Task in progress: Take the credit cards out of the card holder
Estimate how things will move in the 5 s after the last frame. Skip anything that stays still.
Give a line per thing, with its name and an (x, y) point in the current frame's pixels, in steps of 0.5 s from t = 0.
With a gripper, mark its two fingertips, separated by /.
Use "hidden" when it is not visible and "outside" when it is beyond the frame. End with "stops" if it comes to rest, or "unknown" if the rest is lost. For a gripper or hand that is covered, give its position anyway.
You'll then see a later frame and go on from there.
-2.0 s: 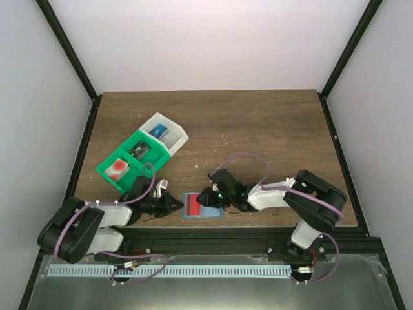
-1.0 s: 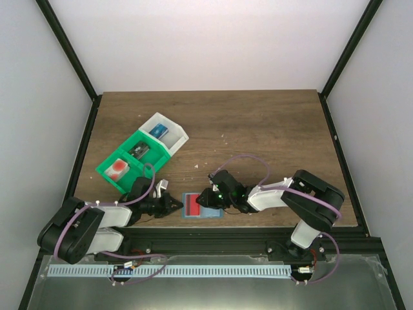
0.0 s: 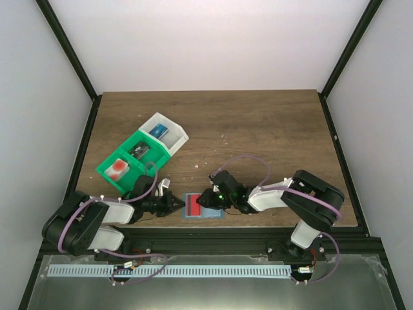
red and white credit card: (193, 205) (194, 205) (196, 205) (204, 203) (211, 200) (211, 192) (200, 191) (190, 193) (185, 194) (186, 189) (189, 184)
robot's left gripper: (185, 203)/(185, 203) (184, 203)/(184, 203) (184, 203)/(184, 203) (184, 203)/(185, 202) (179, 197)/(187, 192) (182, 186)/(190, 179) (183, 187)/(185, 177) (182, 193)/(182, 182) (182, 195)/(181, 187) (181, 193)/(181, 193) (182, 191)/(182, 191)
robot's right gripper: (198, 193)/(201, 194) (199, 194)/(201, 195) (203, 196)/(203, 196) (213, 193)/(213, 193) (219, 190)/(219, 190) (218, 179)/(218, 179) (208, 184)/(208, 184) (196, 186)/(196, 186) (189, 188)/(189, 188) (191, 190)/(192, 189) (191, 200)/(210, 184)

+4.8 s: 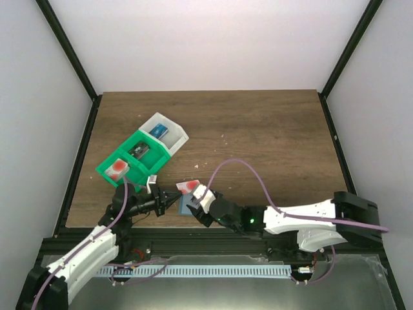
red and white credit card: (188, 187) (190, 176) (177, 153) (155, 145) (130, 146) (116, 154) (115, 162) (116, 166) stops
robot's left gripper: (181, 192)/(181, 192) (181, 184)/(181, 184) (169, 162)/(169, 162) (149, 153)/(149, 153) (129, 155)/(129, 155) (110, 161)/(110, 161) (113, 167)/(113, 167) (114, 172)/(114, 172) (112, 172)/(112, 172) (111, 174)/(112, 173) (109, 174)/(110, 170)
robot's right gripper: (189, 197)/(200, 186) (197, 199)/(218, 186) (212, 199)/(230, 190) (214, 200)/(232, 189) (217, 200)/(234, 188) stops

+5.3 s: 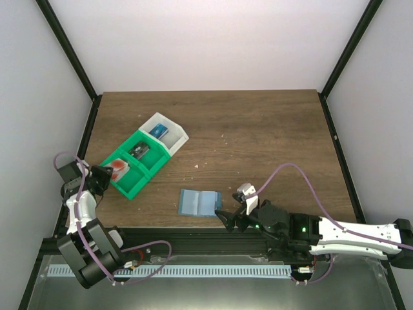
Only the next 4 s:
robot's left gripper: (108, 174)/(110, 169) (106, 174)/(109, 165) (103, 174)/(107, 163) (102, 174)/(107, 161) (101, 175)/(106, 161) (107, 164)/(113, 151) (146, 157)/(155, 150) (163, 161)/(178, 161) (150, 150)/(166, 158)
robot's right gripper: (217, 201)/(236, 189) (218, 201)/(237, 189) (218, 201)/(237, 189) (218, 200)/(237, 189) (219, 199)/(238, 189) (221, 198)/(241, 190) (219, 194)/(238, 190) (221, 176)/(243, 176) (249, 162)/(265, 167)

